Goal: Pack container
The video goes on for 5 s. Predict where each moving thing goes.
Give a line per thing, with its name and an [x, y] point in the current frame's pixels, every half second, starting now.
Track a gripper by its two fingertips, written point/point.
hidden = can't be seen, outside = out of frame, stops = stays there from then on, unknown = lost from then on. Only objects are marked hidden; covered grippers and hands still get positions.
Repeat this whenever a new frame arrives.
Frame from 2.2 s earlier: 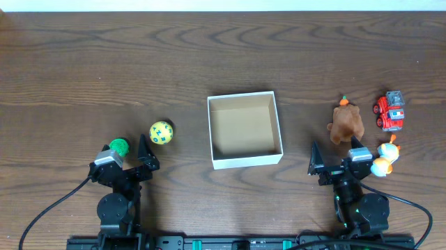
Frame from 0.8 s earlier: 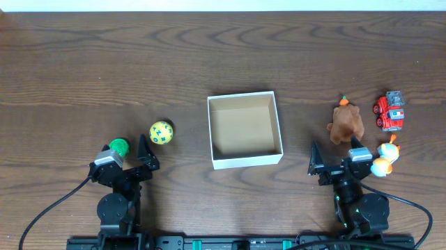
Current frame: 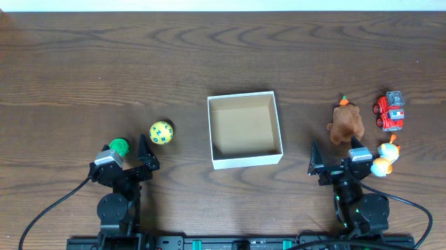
robot's left gripper: [108, 146]/[142, 137] [109, 147]/[142, 138] [97, 154]/[136, 142] [100, 155]/[139, 143] stops
robot's right gripper: [313, 142]/[350, 137] [313, 142]/[348, 139] [340, 125]/[381, 130] [374, 106]/[416, 115] [385, 92]/[426, 88] [378, 103]/[413, 102] [375, 113]/[404, 114] [379, 112]/[401, 114] stops

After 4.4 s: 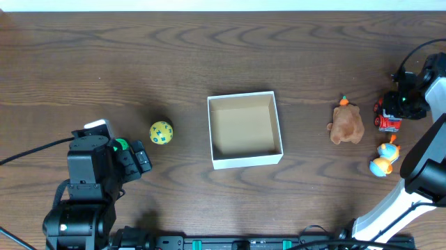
red toy fire truck: [389, 112] [389, 112] [391, 110] [396, 105] [404, 86] [328, 79] [270, 100] [256, 118] [260, 119] [263, 120] [263, 120]
robot's right gripper: [381, 112]/[398, 114] [381, 112]/[398, 113] [381, 112]/[398, 113] [384, 109]/[400, 111] [399, 83]/[419, 85] [310, 73]/[329, 70] [243, 107]/[260, 106] [248, 113]/[264, 114] [252, 117]/[267, 117] [249, 116]/[272, 116] [246, 99]/[273, 97]

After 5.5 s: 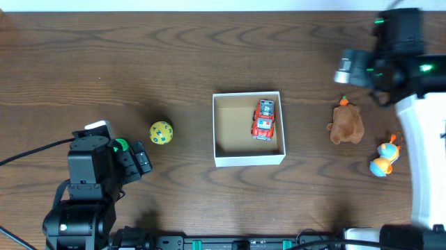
brown plush capybara: [346, 122] [346, 122] [348, 125] [348, 103] [270, 79] [242, 110] [241, 115] [241, 118] stops
robot's right gripper: [347, 69]/[390, 78] [342, 112]/[377, 119] [344, 124]/[354, 126] [346, 100]/[350, 100] [267, 85]/[271, 85] [240, 111]/[244, 111] [237, 117]/[243, 117] [231, 116]/[250, 118] [256, 84]/[283, 89] [373, 94]/[406, 120] [379, 141]/[406, 167]

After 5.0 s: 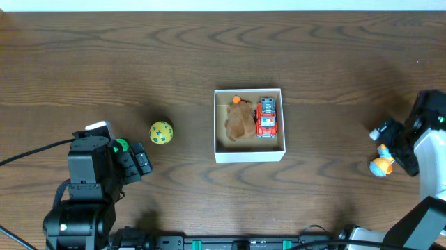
orange and blue toy duck: [385, 158] [384, 158] [380, 156] [333, 82] [241, 97] [230, 104] [225, 110] [221, 116] [217, 114] [217, 121] [220, 128]
robot's right gripper: [380, 139]/[407, 165] [380, 161]/[391, 173] [379, 164]/[379, 164] [335, 97]/[335, 97] [245, 110]/[245, 110] [226, 123]/[226, 123] [232, 124]/[233, 124] [228, 126]/[241, 127] [220, 118]/[236, 116] [225, 111]/[225, 111] [220, 118]/[220, 118]

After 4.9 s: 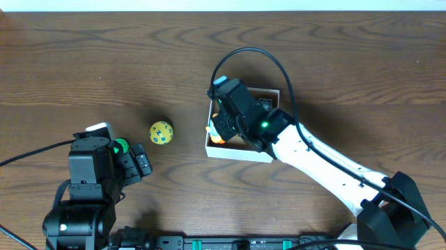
orange and blue toy duck: [220, 128] hidden hidden hidden [231, 149] stops
yellow ball with blue letters: [161, 133] [161, 133] [161, 133] [161, 133] [161, 133] [161, 133] [161, 133] [161, 133] [168, 130] [205, 110] [237, 111]
robot's left gripper: [101, 161]/[140, 149] [101, 161]/[140, 149] [101, 161]/[140, 149] [101, 161]/[140, 149] [101, 161]/[140, 149] [119, 142]/[155, 132] [141, 137]/[172, 130] [149, 138]/[171, 134] [155, 137]/[165, 135] [188, 104]/[192, 104] [246, 128]/[249, 130]
robot's right gripper: [220, 115]/[220, 115] [215, 132]/[215, 132] [223, 141]/[223, 141] [238, 144]/[238, 144] [235, 117]/[240, 115] [325, 101]/[361, 114] [332, 110]/[367, 122] [330, 113]/[365, 125] stops

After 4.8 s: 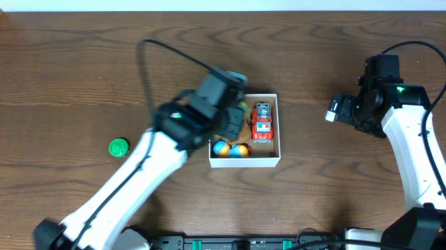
yellow ball with blue letters: [237, 111] hidden hidden hidden [263, 153] stops
green round toy: [118, 147] [118, 147] [118, 147] hidden [118, 147] [118, 147] [118, 147] [118, 147] [121, 147] [123, 141] [125, 136]
robot's left gripper: [233, 116]/[236, 117] [252, 146]/[255, 148] [245, 141]/[265, 152] [218, 113]/[254, 127] [78, 122]/[115, 101] [88, 137]/[117, 116] [110, 153]/[136, 135] [113, 157]/[138, 139] [117, 154]/[134, 143] [119, 153]/[132, 144] [121, 140]/[135, 132]

